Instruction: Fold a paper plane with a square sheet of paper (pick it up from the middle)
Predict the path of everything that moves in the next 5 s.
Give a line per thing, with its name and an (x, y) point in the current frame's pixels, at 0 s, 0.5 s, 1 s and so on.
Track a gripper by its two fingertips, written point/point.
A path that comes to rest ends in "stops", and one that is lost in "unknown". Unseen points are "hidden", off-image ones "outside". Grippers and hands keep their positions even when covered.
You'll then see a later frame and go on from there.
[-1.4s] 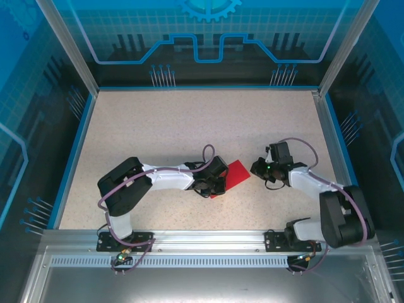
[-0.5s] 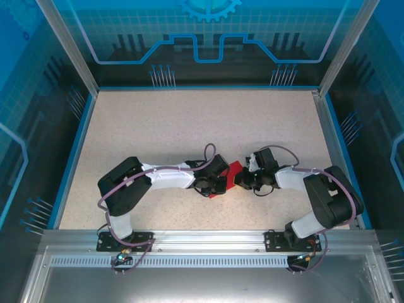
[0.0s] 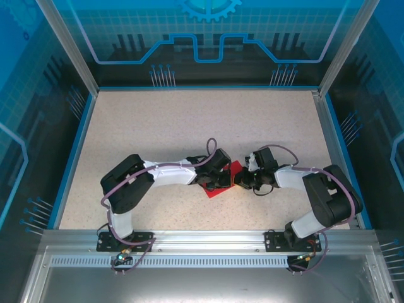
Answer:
robot's left gripper: (227, 185)/(228, 185) (223, 190)/(224, 190) (218, 193)/(218, 193) (212, 197)/(212, 197) (210, 198)/(211, 198) (201, 201)/(201, 201) (194, 182)/(200, 181) (189, 176)/(200, 172) (187, 175)/(201, 170) (184, 185)/(202, 179) (189, 189)/(206, 182)
robot's right gripper: (234, 182)/(234, 183) (233, 182)/(234, 182) (233, 182)/(233, 182) (233, 182)/(233, 182) (233, 182)/(233, 182) (233, 182)/(233, 182) (234, 164)/(239, 166) (235, 169)/(243, 171) (223, 162)/(230, 163) (218, 156)/(226, 157) (221, 161)/(229, 162)

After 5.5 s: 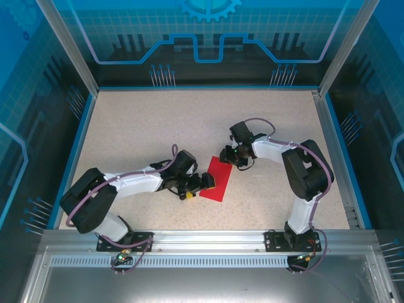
robot's left gripper: (195, 195)/(213, 187) (198, 196)/(215, 189) (202, 194)/(217, 187) (205, 192)/(219, 185) (208, 190)/(221, 184) (214, 185)/(225, 180) (214, 183)/(218, 182) stops
robot's right gripper: (222, 161)/(230, 163) (223, 161)/(230, 163) (223, 161)/(230, 163) (223, 161)/(229, 163) (223, 161)/(229, 163) (223, 161)/(229, 163) (223, 163)/(229, 164) (221, 179)/(225, 180) (219, 181)/(222, 181) (220, 182)/(220, 182) (224, 183)/(224, 183)

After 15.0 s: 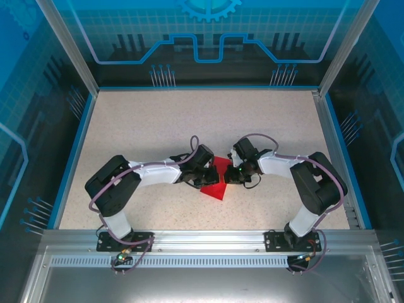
robot's right gripper: (226, 182)/(227, 182) (226, 182)/(227, 182) (226, 182)/(226, 182) (226, 182)/(226, 182) (220, 181)/(221, 181) (218, 193)/(218, 193) (219, 196)/(219, 196) (219, 195)/(219, 195) (217, 193)/(217, 193) (219, 197)/(220, 197) (221, 199)/(222, 199)

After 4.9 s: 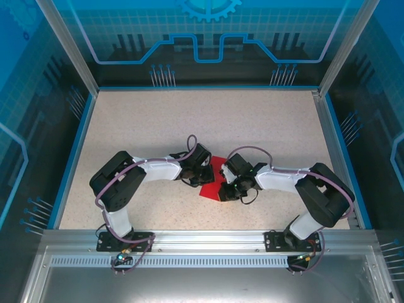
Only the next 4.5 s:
robot's left gripper: (211, 181)/(212, 181) (211, 181)/(212, 181) (211, 181)/(212, 181) (211, 181)/(212, 181) (211, 181)/(212, 181) (211, 181)/(212, 181) (211, 179)/(211, 179) (208, 172)/(209, 172) (200, 159)/(201, 159) (212, 175)/(212, 174)
robot's right gripper: (221, 199)/(222, 199) (223, 200)/(224, 200) (219, 198)/(220, 197) (223, 203)/(224, 203) (219, 192)/(220, 191) (220, 193)/(221, 193) (220, 193)/(221, 193) (220, 193)/(221, 193) (220, 192)/(220, 192) (216, 185)/(217, 185)

